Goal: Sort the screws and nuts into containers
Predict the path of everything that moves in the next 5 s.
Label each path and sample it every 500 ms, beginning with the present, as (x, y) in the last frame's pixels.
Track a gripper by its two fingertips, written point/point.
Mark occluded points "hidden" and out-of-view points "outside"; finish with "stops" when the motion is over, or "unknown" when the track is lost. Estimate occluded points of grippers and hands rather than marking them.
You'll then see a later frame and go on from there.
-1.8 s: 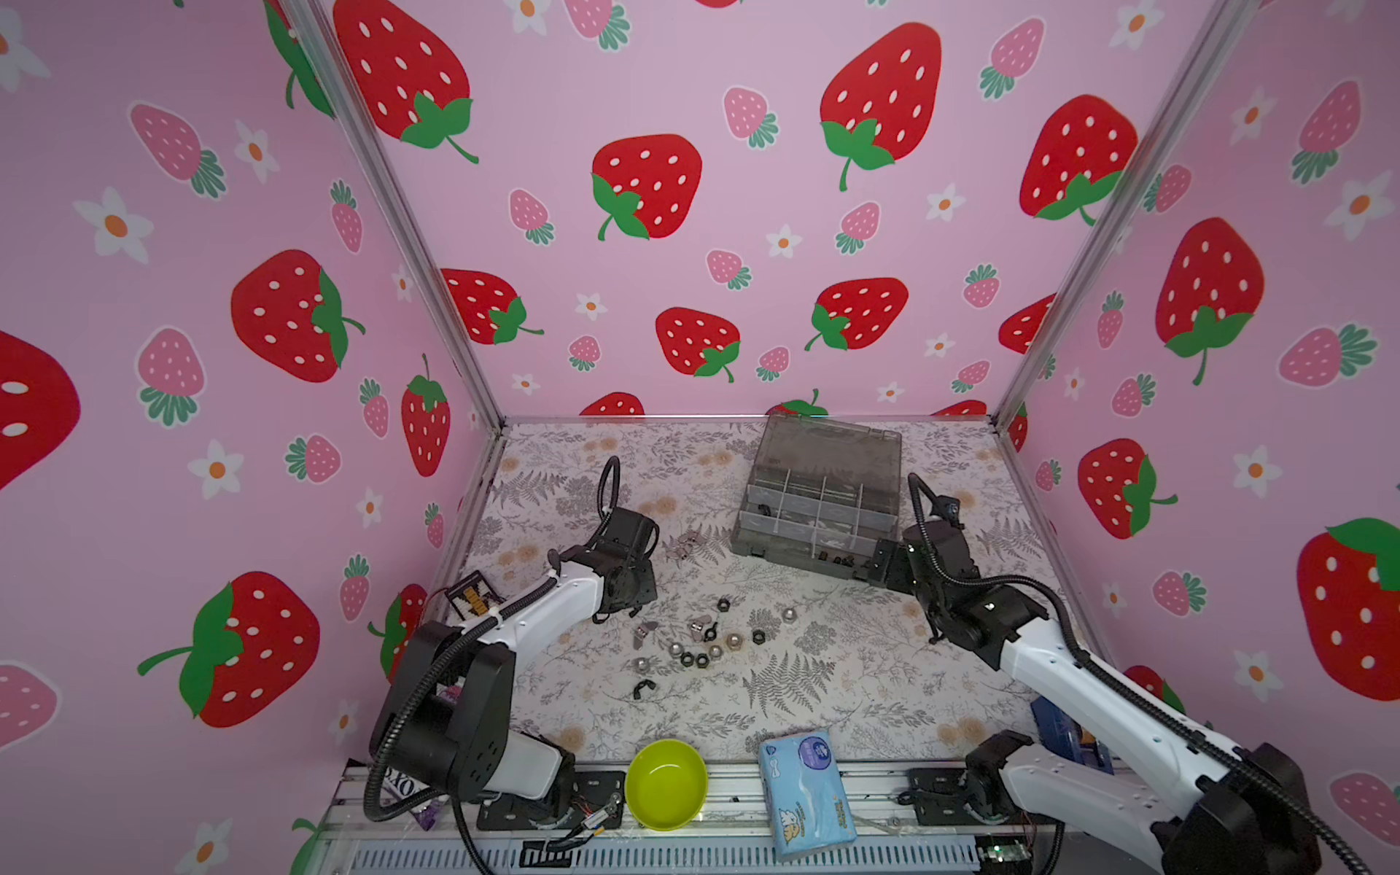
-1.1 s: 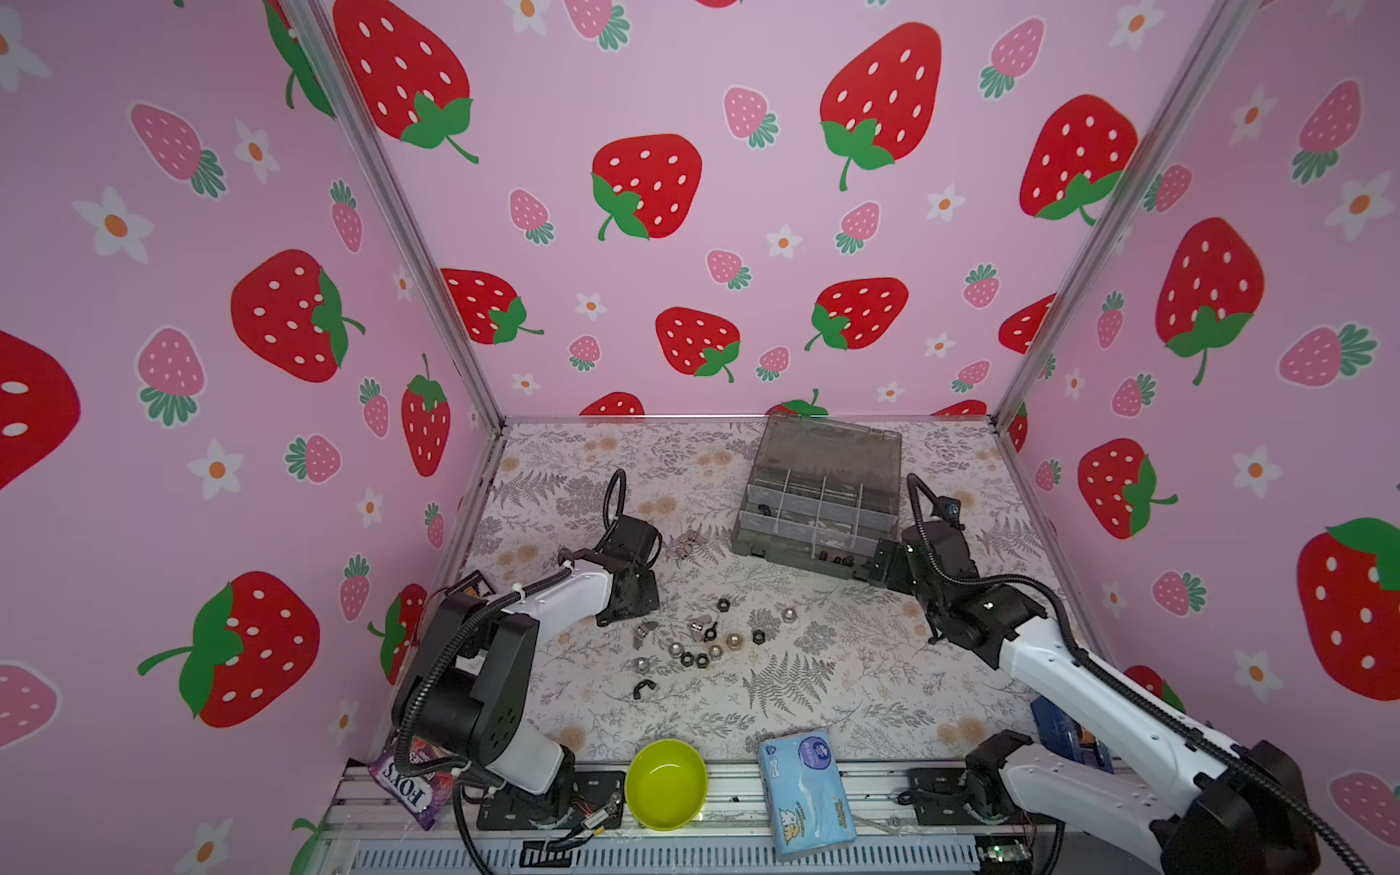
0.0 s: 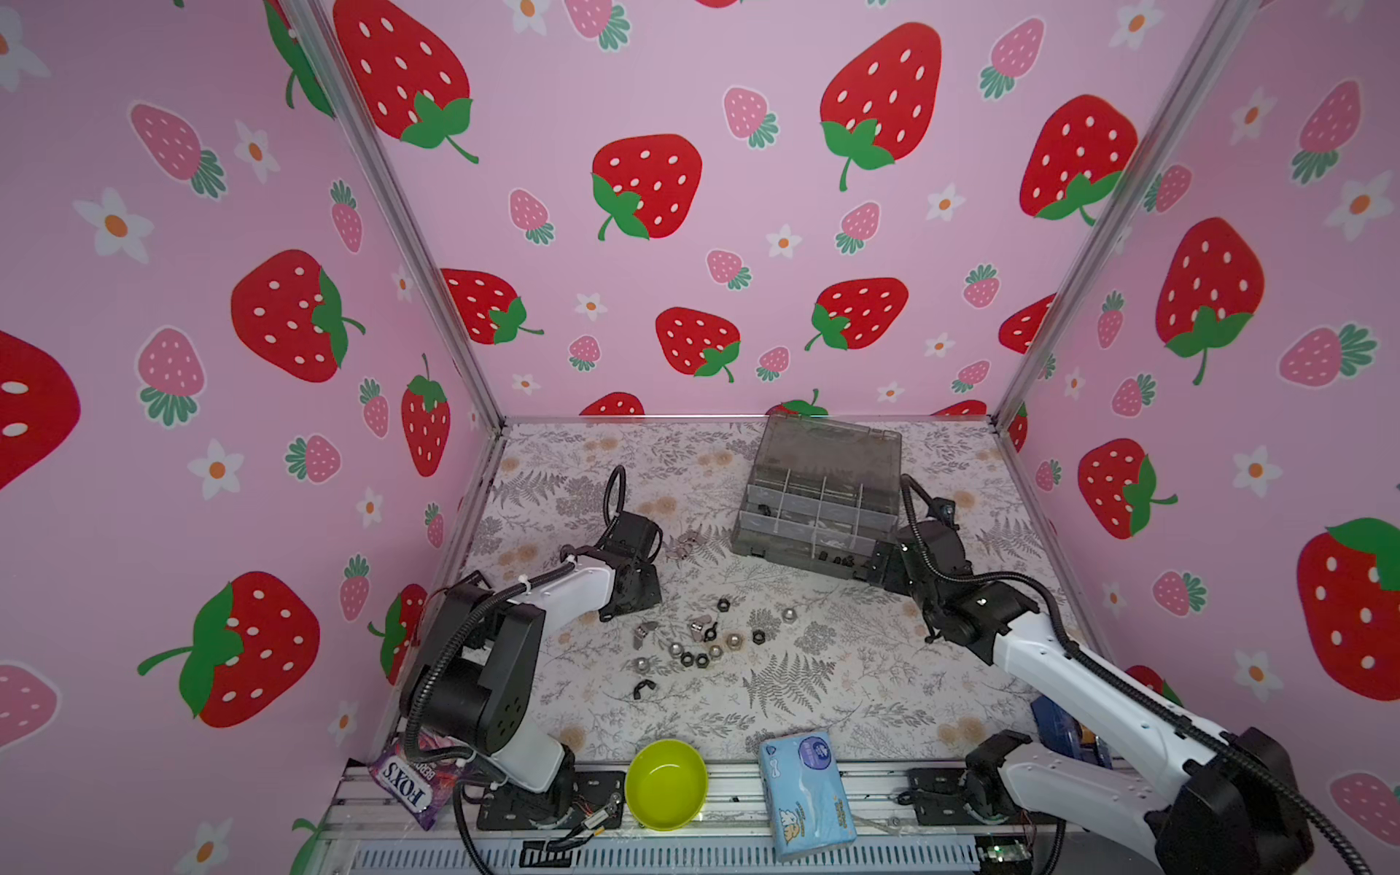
robot's left gripper: (630, 598)/(643, 595) (636, 591)/(639, 590) (636, 593)/(639, 592) (687, 540)/(690, 540) (760, 487)/(763, 486) (767, 485)/(770, 485) (765, 483)/(772, 483) (726, 494)/(747, 493) (624, 620)/(660, 611) (612, 688)/(636, 680) (624, 693)/(646, 688)

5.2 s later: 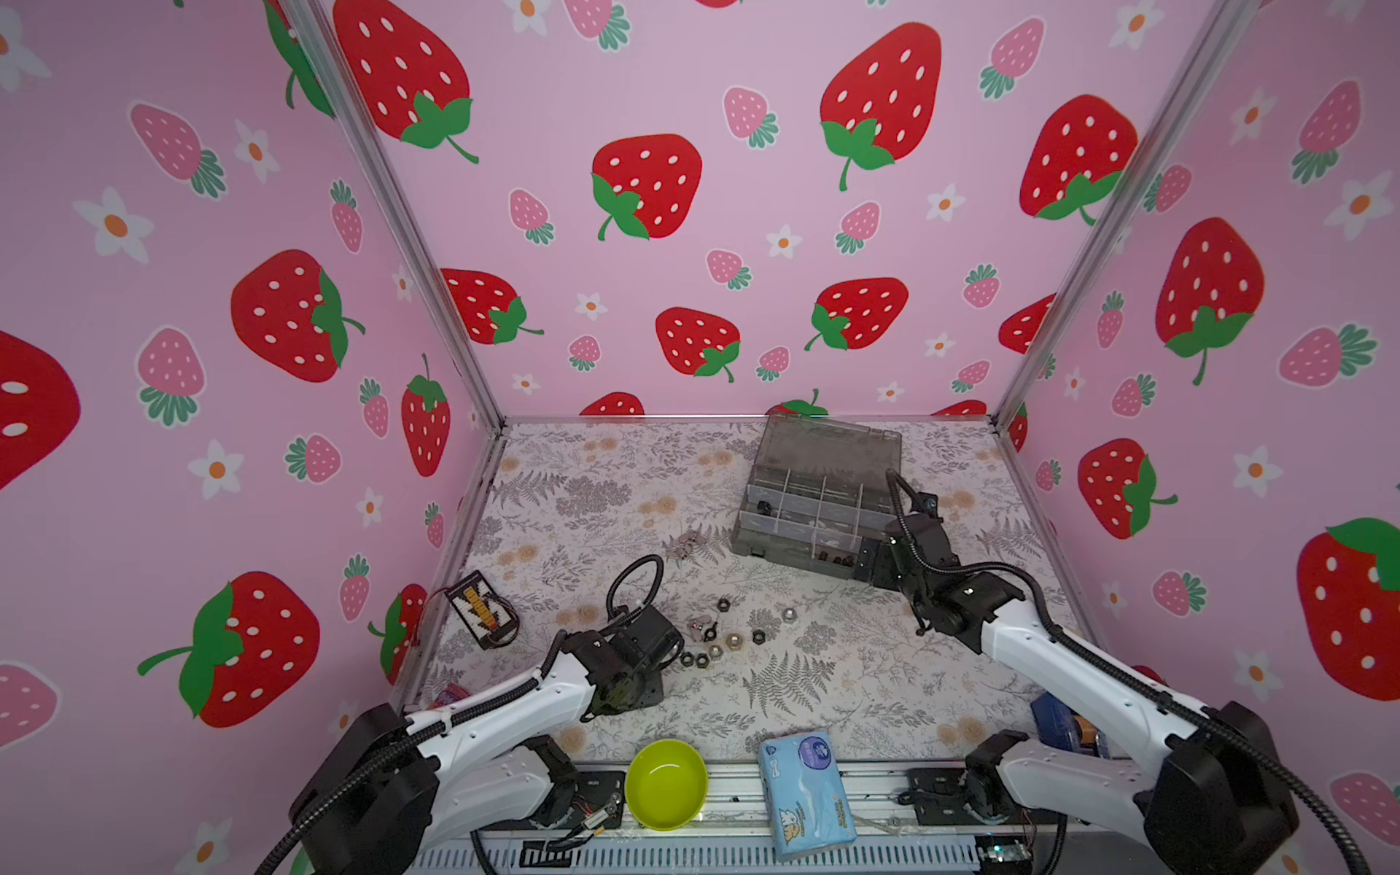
robot's left gripper: (626, 693)/(648, 688) (630, 682)/(655, 678) (644, 666)/(659, 664) (651, 659)/(664, 657) (653, 658)/(661, 657) (652, 661)/(658, 660) (651, 664)/(653, 663) (670, 627)/(673, 627) (724, 534)/(727, 533) (757, 490)/(760, 489) (760, 490)/(762, 490)

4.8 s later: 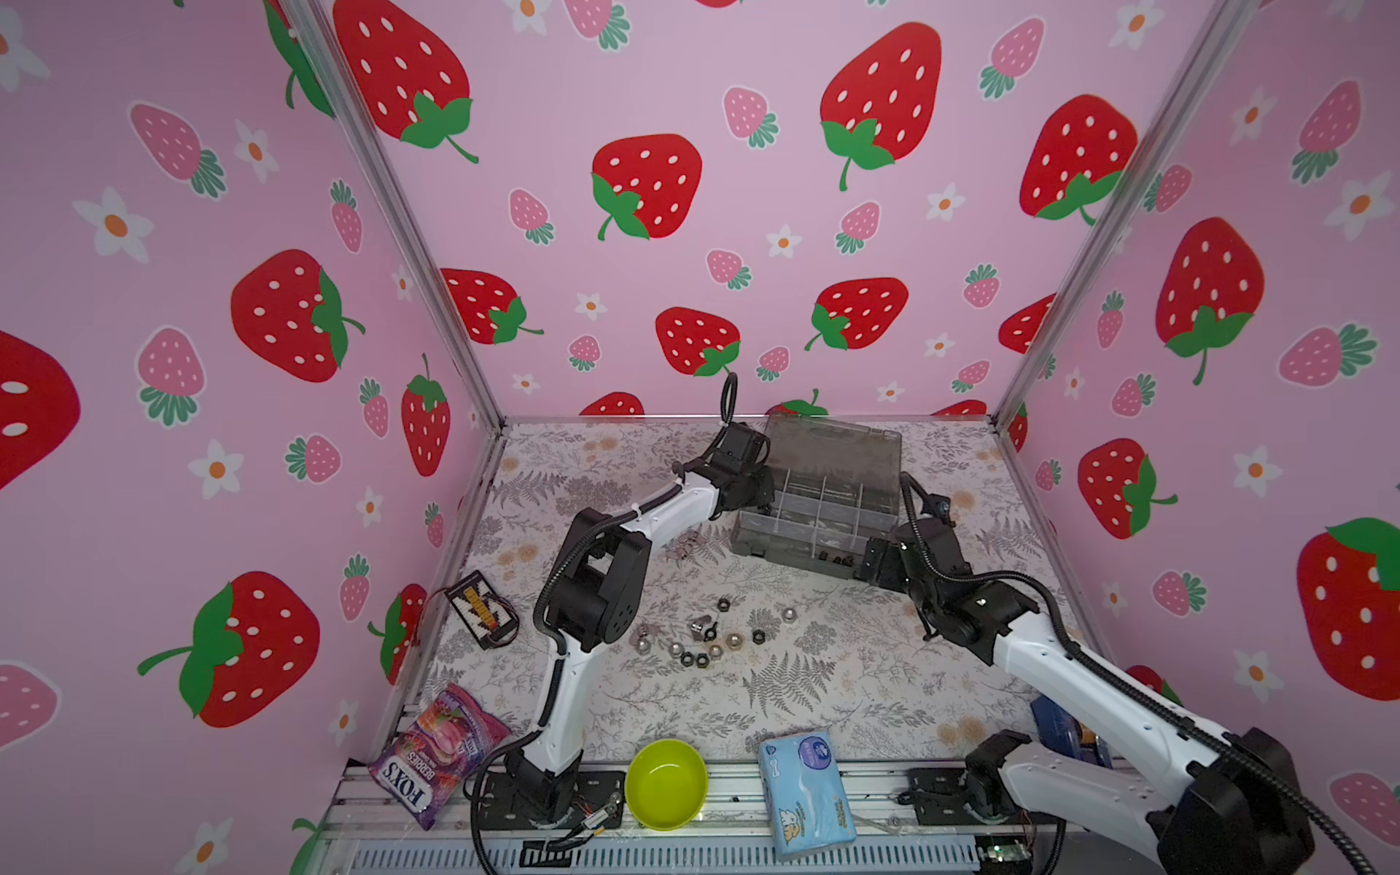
robot's left gripper: (761, 488)/(763, 487) (757, 490)/(763, 489) (741, 487)/(759, 483) (658, 532)/(707, 514) (585, 600)/(633, 570) (579, 609)/(625, 577) stops
robot's right gripper: (869, 544)/(921, 561) (862, 544)/(914, 560) (842, 557)/(892, 567) (766, 598)/(807, 594) (716, 624)/(741, 617) (707, 628)/(725, 622) (708, 628)/(722, 624) (708, 629)/(717, 626) (707, 625)/(709, 624) (714, 619)/(717, 618) (696, 600)/(712, 595)

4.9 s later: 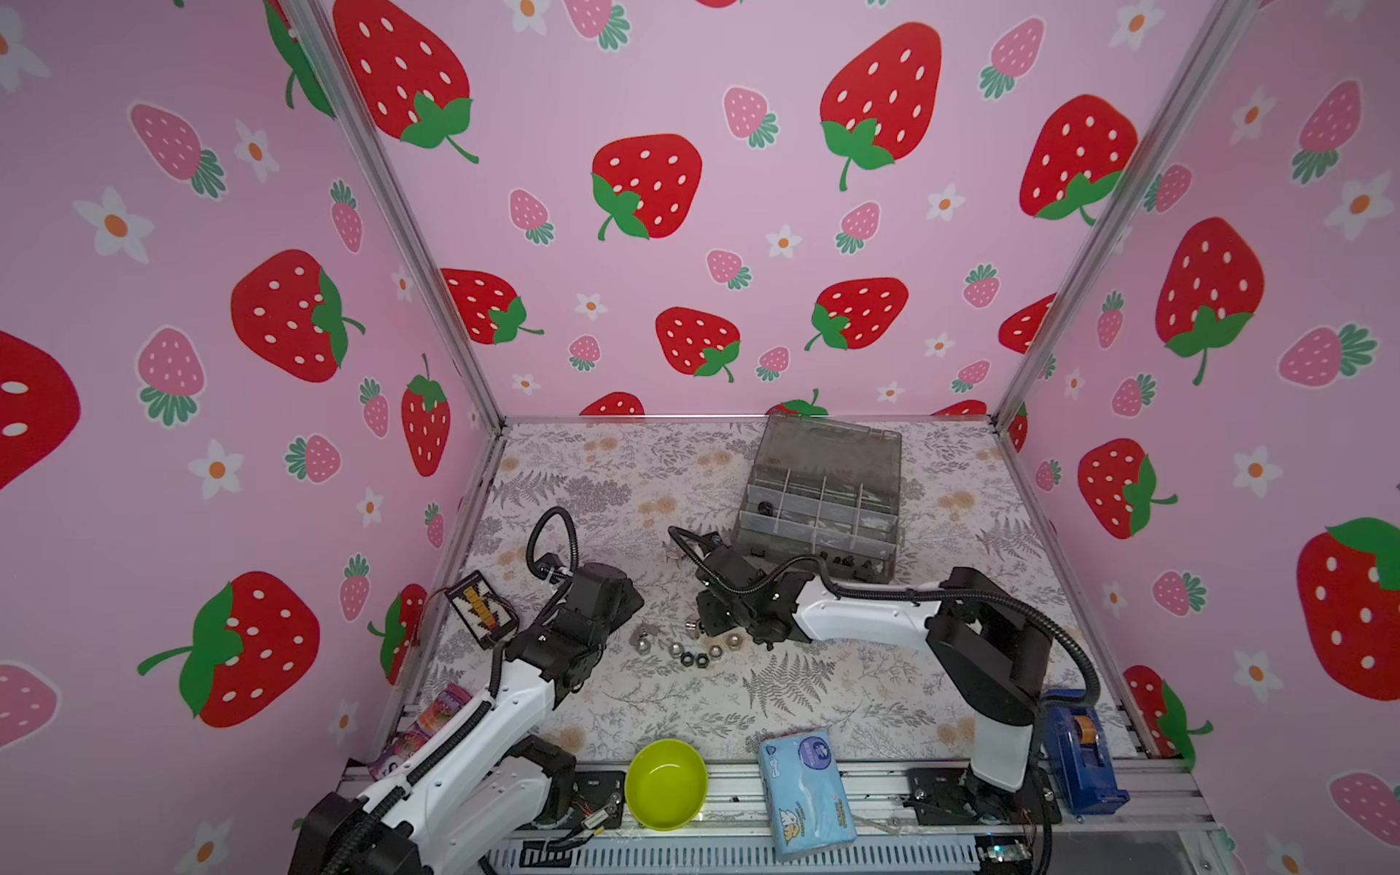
robot's right gripper: (700, 605)/(715, 600) (697, 607)/(713, 602) (699, 611)/(710, 608) (699, 619)/(709, 615) (700, 620)/(713, 615) (705, 626)/(720, 620) (703, 630)/(729, 620) (693, 641)/(726, 625) (700, 647)/(724, 634) stops

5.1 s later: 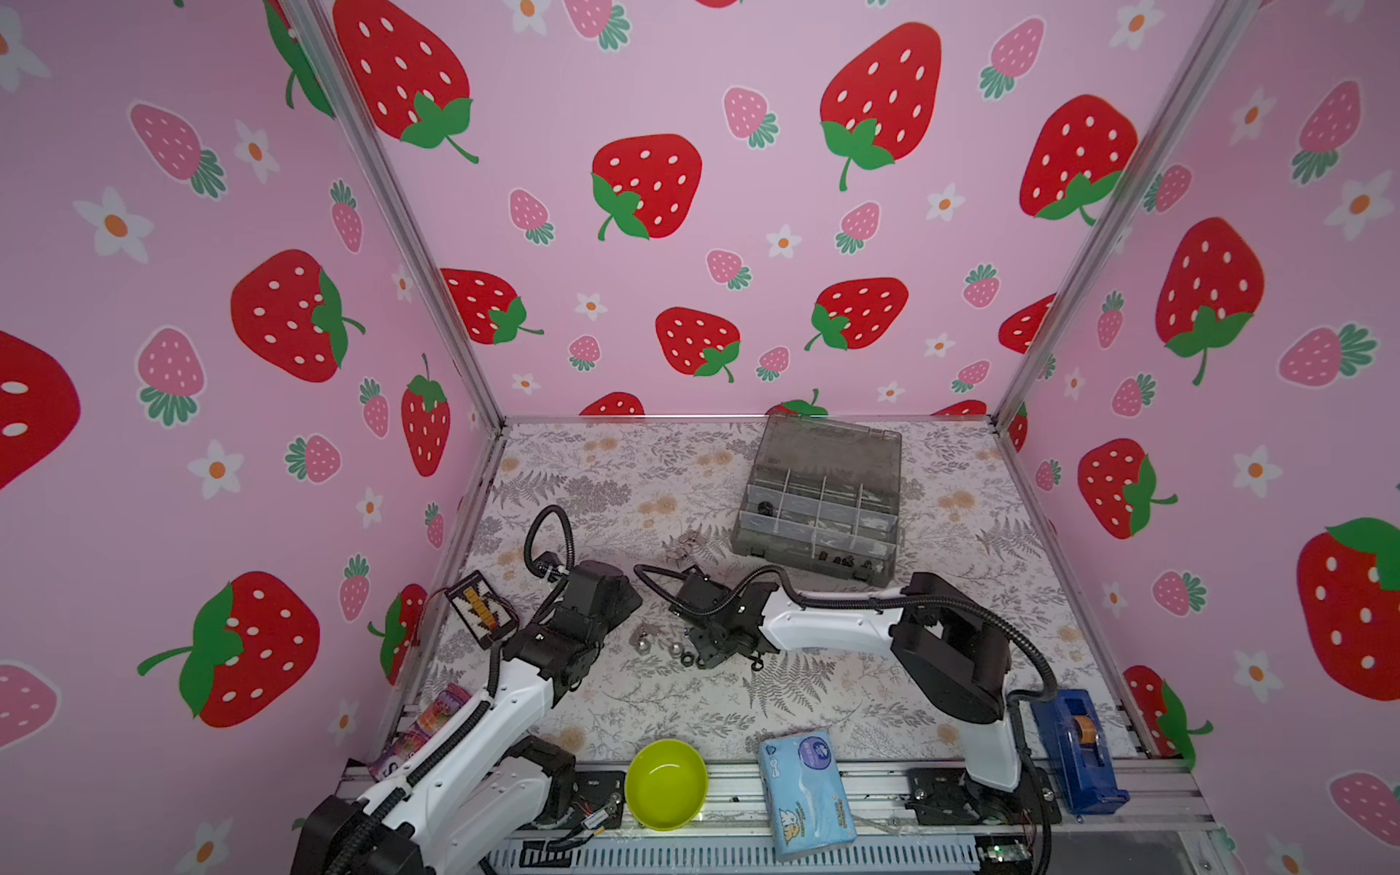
robot's right gripper: (703, 642)/(727, 629) (718, 639)/(747, 625) (737, 631)/(759, 621) (730, 630)/(751, 619) (728, 635)/(743, 625) (733, 633)/(734, 632) (731, 603)/(732, 602) (773, 493)/(774, 492) (777, 496)/(778, 496) (769, 502)/(771, 502) (761, 497)/(778, 493)

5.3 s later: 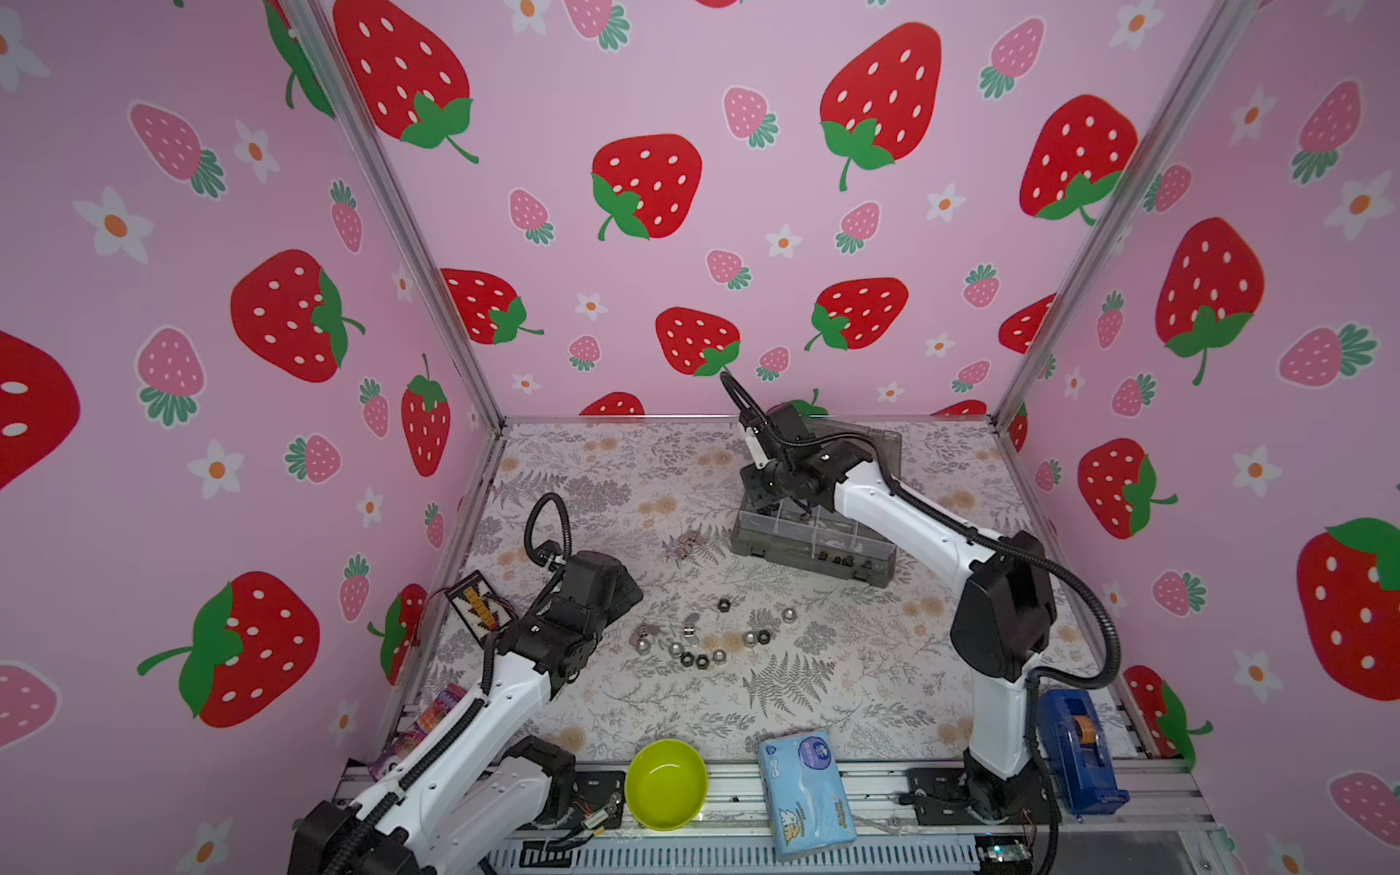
robot's right gripper: (744, 483)/(764, 476) (690, 531)/(706, 521) (692, 539)/(709, 528) (687, 541)/(705, 527) (687, 539)/(702, 528) (687, 537)/(693, 533) (702, 513)/(708, 510) (761, 531)/(768, 528) (784, 540)/(791, 537) (793, 541)/(799, 538) (784, 539)/(803, 531)

